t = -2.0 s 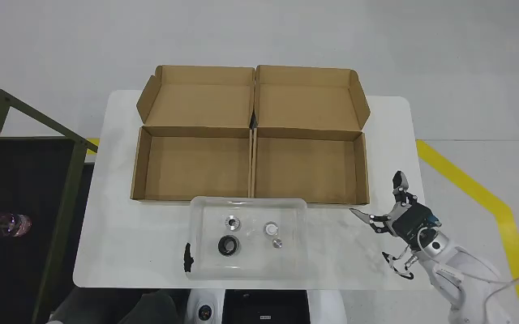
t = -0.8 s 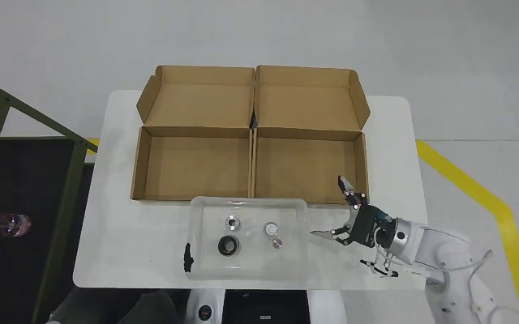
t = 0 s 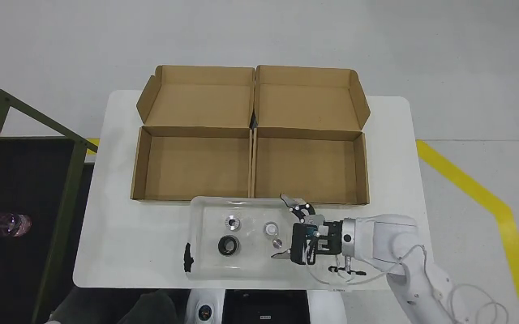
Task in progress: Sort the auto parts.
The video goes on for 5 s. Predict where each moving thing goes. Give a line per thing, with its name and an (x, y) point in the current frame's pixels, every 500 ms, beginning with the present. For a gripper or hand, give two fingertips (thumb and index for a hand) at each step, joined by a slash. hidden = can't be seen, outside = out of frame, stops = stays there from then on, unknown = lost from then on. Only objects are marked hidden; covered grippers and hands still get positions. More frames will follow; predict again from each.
small white plastic bottle: (271, 229) (271, 229) (271, 229) (267, 227) (265, 223) (271, 203) (287, 178) (286, 162) (278, 154) (275, 155) (273, 155)
robot's right gripper: (274, 259)/(279, 197) (266, 265)/(268, 206) (264, 246)/(266, 215) (262, 236)/(263, 222) (256, 232)/(257, 216) (265, 209)/(269, 192) (283, 185)/(288, 168) (282, 166)/(288, 151) (272, 159)/(277, 146) (269, 158)/(274, 147) (266, 160)/(273, 144)

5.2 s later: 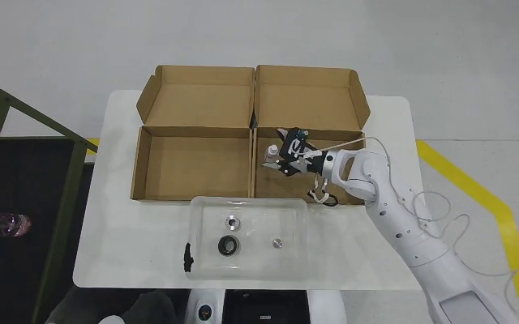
small vial with silver cap: (277, 243) (277, 243) (277, 243) (277, 243) (277, 243) (277, 243) (275, 242) (270, 239) (265, 236) (265, 218) (265, 200)
robot's right gripper: (263, 168)/(278, 133) (265, 193)/(282, 136) (266, 246)/(271, 184) (275, 263)/(274, 204) (278, 269)/(273, 213) (279, 266)/(272, 213) (276, 255)/(272, 227) (274, 246)/(273, 240) (260, 236)/(260, 230) (251, 220)/(252, 214) (254, 204)/(255, 198)

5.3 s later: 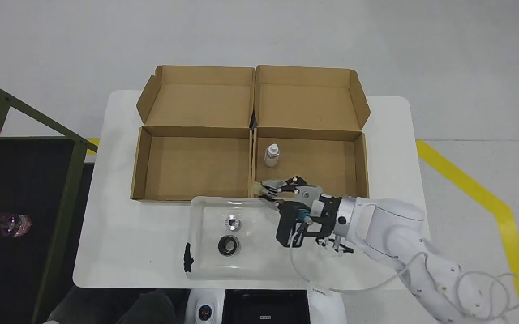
small vial with silver cap: (264, 190) (279, 179) (290, 171) (296, 166) (293, 164) hidden hidden (291, 164) stops
robot's right gripper: (261, 192)/(262, 186) (279, 177)/(281, 171) (285, 175)/(286, 169) (292, 169)/(293, 164) (292, 167)/(293, 162) (290, 170)/(292, 161) (286, 172)/(290, 154) (277, 188)/(281, 168) (256, 223)/(258, 197) (235, 242)/(236, 217) (234, 232)/(235, 213)

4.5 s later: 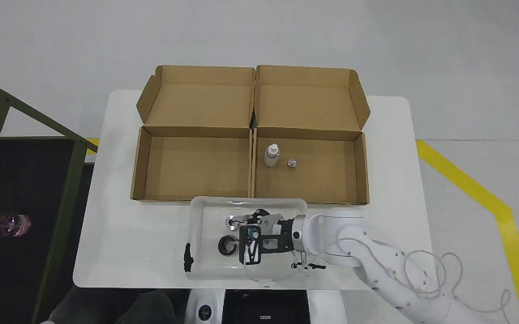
silver metal bushing: (233, 223) (233, 223) (233, 223) (229, 223) (226, 223) (223, 224) (219, 217) (223, 201) (228, 180) (227, 163) (230, 158)
human hand: outside outside outside outside outside outside outside outside outside (72, 311)/(29, 322) (78, 299)/(39, 308)
robot's right gripper: (235, 242)/(236, 217) (234, 232)/(235, 213) (234, 234)/(235, 213) (230, 233)/(231, 211) (228, 229)/(229, 215) (218, 233)/(218, 217) (211, 230)/(213, 212) (217, 211)/(219, 192) (221, 187)/(225, 169) (220, 169)/(225, 153) (222, 164)/(226, 150)

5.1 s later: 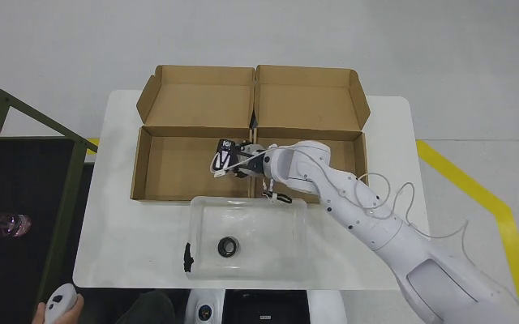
black ring-shaped part: (229, 247) (229, 247) (229, 247) (229, 247) (229, 247) (229, 247) (229, 247) (229, 247) (229, 247) (224, 247) (219, 241)
human hand: (79, 296)/(41, 304) (82, 290)/(47, 298) (78, 294)/(42, 302) (64, 303)/(24, 315) outside outside outside outside outside outside outside
robot's right gripper: (223, 163)/(226, 149) (223, 163)/(226, 149) (225, 165)/(228, 147) (210, 168)/(214, 143) (207, 196)/(211, 166) (213, 240)/(211, 208) (221, 264)/(218, 229) (229, 267)/(225, 229) (228, 265)/(224, 229) (222, 259)/(219, 236) (216, 255)/(213, 231)

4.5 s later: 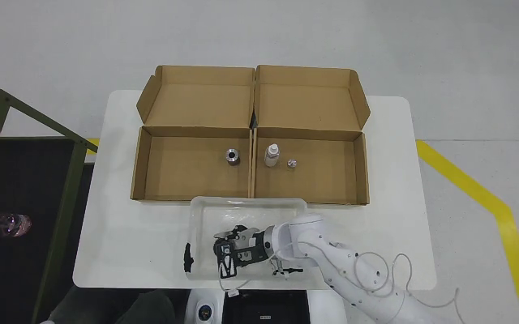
black ring-shaped part: (224, 247) (219, 241) (214, 235) (216, 214) (217, 193) (219, 172) (223, 174) (226, 176) stops
human hand: outside outside outside outside outside (64, 319)/(28, 322) (74, 313)/(36, 320) (84, 307)/(45, 318) (87, 305)/(49, 316) (82, 307)/(43, 319) outside
robot's right gripper: (222, 259)/(219, 236) (216, 255)/(213, 231) (210, 248)/(209, 222) (209, 229)/(210, 202) (211, 203)/(214, 176) (214, 184)/(218, 160) (218, 183)/(222, 161) (221, 186)/(224, 165) (222, 188)/(225, 168) (220, 188)/(223, 164) (214, 185)/(217, 158)

